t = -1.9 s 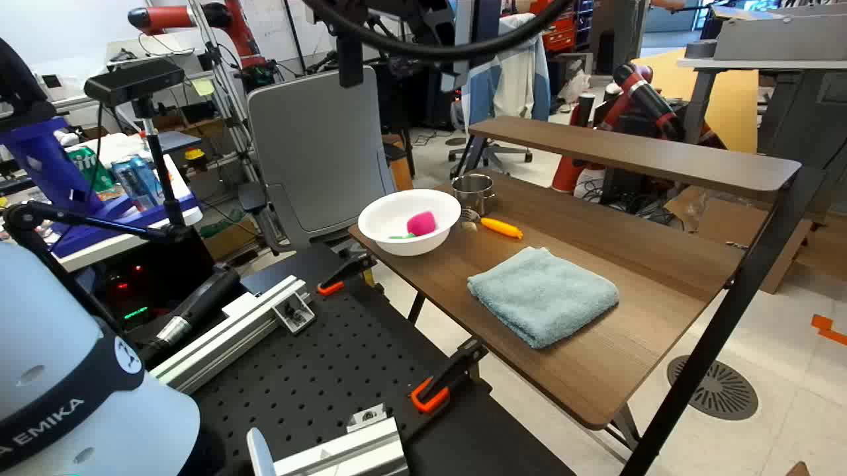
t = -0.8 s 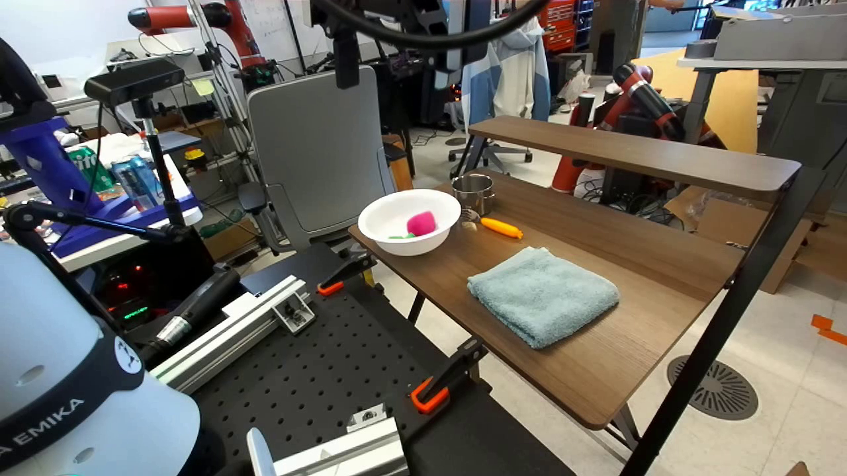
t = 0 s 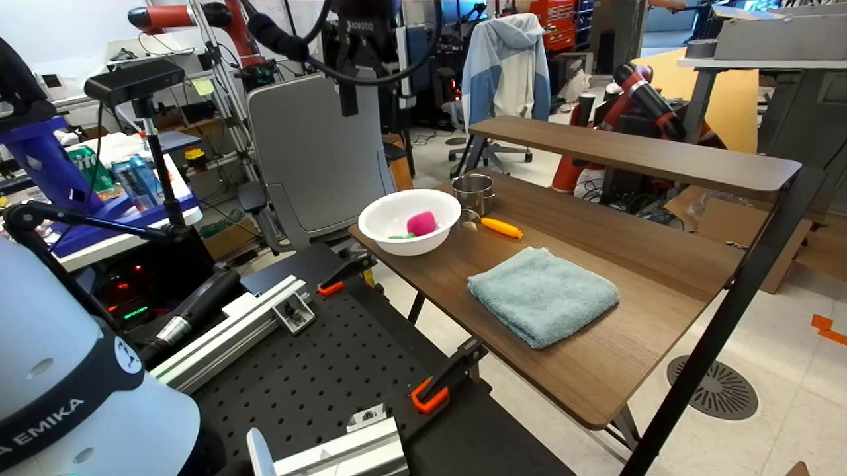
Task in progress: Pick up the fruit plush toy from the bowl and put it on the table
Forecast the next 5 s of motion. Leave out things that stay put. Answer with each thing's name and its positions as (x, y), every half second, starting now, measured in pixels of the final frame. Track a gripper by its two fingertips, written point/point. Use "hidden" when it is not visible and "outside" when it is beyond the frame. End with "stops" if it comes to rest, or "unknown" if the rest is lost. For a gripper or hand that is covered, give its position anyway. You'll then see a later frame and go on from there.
pink plush radish with green leaves: (417, 226) (417, 226) (417, 226) (417, 226) (415, 227) (411, 228) (404, 229) (402, 229) (400, 228) (394, 225) (385, 233)
gripper: (402, 129)/(354, 116) (394, 165)/(357, 154) (399, 190)/(366, 177) (416, 204)/(386, 190) (429, 219)/(400, 206) (427, 225)/(402, 215) (420, 224)/(411, 221) (416, 221)/(416, 221) (418, 218)/(409, 215) (421, 216)/(395, 209) (406, 225)/(374, 218)

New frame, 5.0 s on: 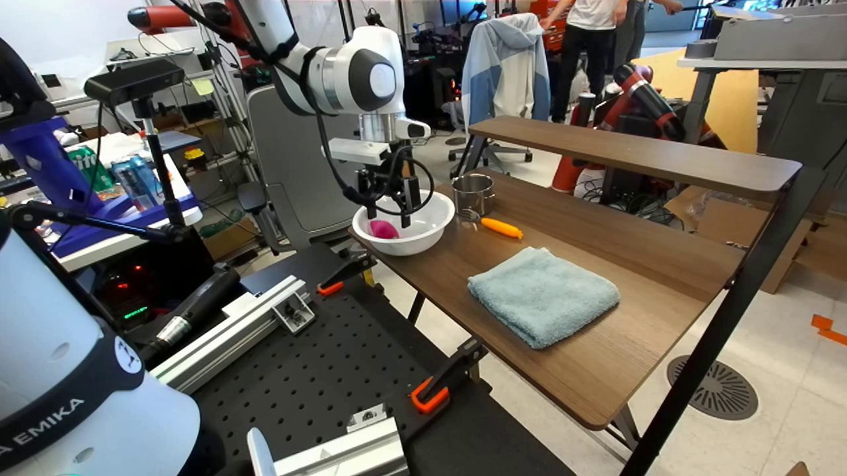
pink plush radish with green leaves: (385, 233) (381, 235) (383, 235) (390, 228) (401, 215) (449, 196) (511, 180) (560, 195) (578, 217) (583, 230) (585, 239)
gripper: (406, 225)/(374, 218) (393, 231)/(371, 227) (385, 231)/(381, 231) (385, 230)/(384, 230) (395, 213)/(394, 213) (430, 179)/(428, 179) (511, 169)/(509, 168) (555, 184)/(554, 184) (578, 210)/(577, 210) (579, 222)/(578, 221) (587, 228)/(578, 224)

